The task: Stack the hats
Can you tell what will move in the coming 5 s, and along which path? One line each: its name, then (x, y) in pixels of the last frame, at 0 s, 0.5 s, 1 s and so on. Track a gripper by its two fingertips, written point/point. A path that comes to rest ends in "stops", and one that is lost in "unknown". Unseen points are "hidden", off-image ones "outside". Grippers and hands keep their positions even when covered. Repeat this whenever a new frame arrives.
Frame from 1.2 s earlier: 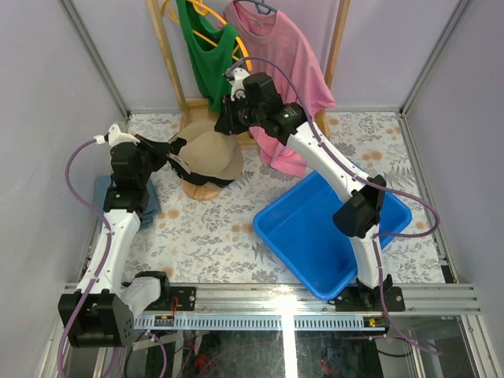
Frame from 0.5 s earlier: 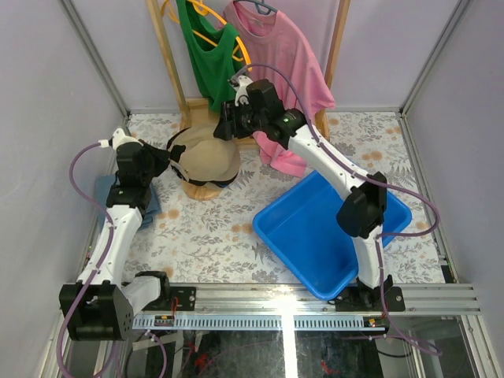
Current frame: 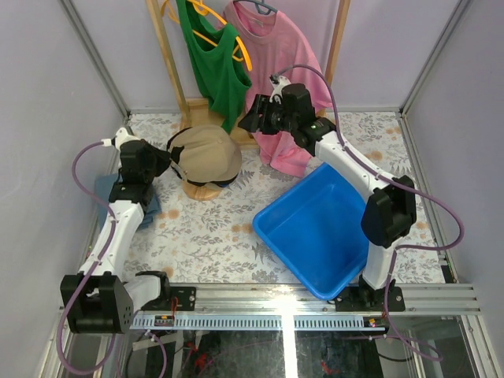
robot's left gripper: (168, 153)/(168, 153) (166, 152)/(166, 152) (167, 152)/(167, 152) (168, 152)/(168, 152) (168, 152)/(168, 152) (169, 153)/(169, 153) (165, 156)/(165, 156) (164, 157)/(164, 157) (164, 159)/(165, 158) (160, 164)/(167, 155) (156, 163)/(164, 153)
robot's right gripper: (239, 125)/(250, 126) (240, 142)/(251, 145) (243, 155)/(253, 160) (244, 150)/(252, 157) (241, 152)/(249, 159) (241, 150)/(244, 154) (244, 150)/(244, 150) (244, 152)/(244, 152) (243, 153)/(243, 153) (245, 164)/(249, 167) (248, 162)/(253, 164)

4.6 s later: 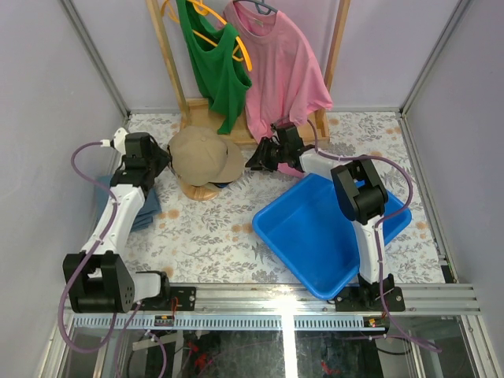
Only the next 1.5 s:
robot's left gripper: (159, 163)/(167, 154) (154, 163)/(161, 153) (133, 156)/(139, 144) (183, 135)/(197, 129)
robot's right gripper: (246, 166)/(251, 169) (249, 159)/(254, 162) (255, 154)/(277, 153) (296, 160)/(323, 157)

